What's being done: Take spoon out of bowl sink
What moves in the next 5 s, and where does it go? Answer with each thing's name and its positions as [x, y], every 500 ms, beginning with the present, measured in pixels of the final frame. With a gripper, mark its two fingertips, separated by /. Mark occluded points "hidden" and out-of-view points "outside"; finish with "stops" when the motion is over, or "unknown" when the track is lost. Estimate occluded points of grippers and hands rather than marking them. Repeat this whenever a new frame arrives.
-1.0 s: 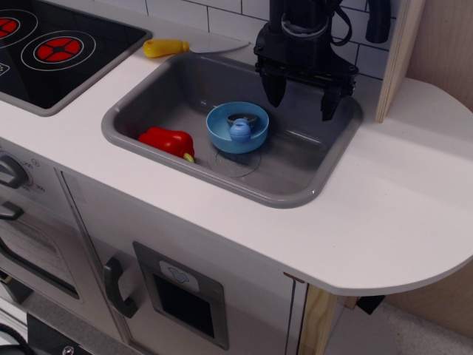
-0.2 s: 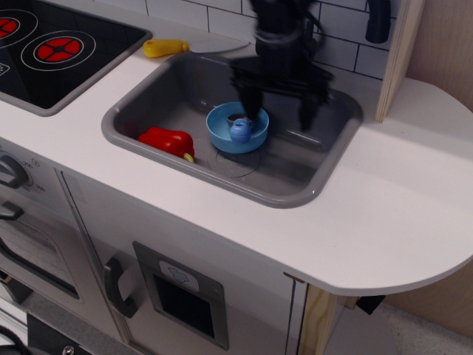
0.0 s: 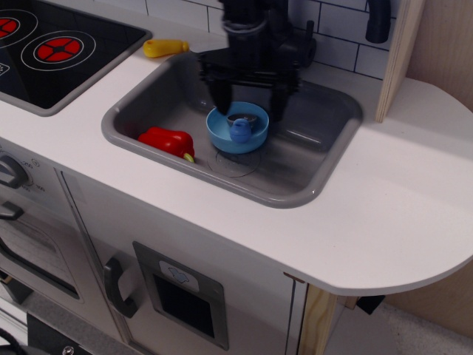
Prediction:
blue-handled spoon: [241, 128] [241, 128] [241, 128] [244, 129] [248, 130] [250, 124] [246, 98] [210, 73] [186, 70] [177, 82] [184, 104]
black robot gripper: [223, 114]/[276, 121] [225, 123]/[282, 125] [221, 133]/[276, 134] [227, 138]/[271, 138] [233, 144]/[267, 143] [236, 139]/[265, 139] [231, 110]/[260, 111] [194, 86]/[222, 87] [171, 81]/[196, 86] [160, 89]/[186, 95] [156, 96]/[192, 106]

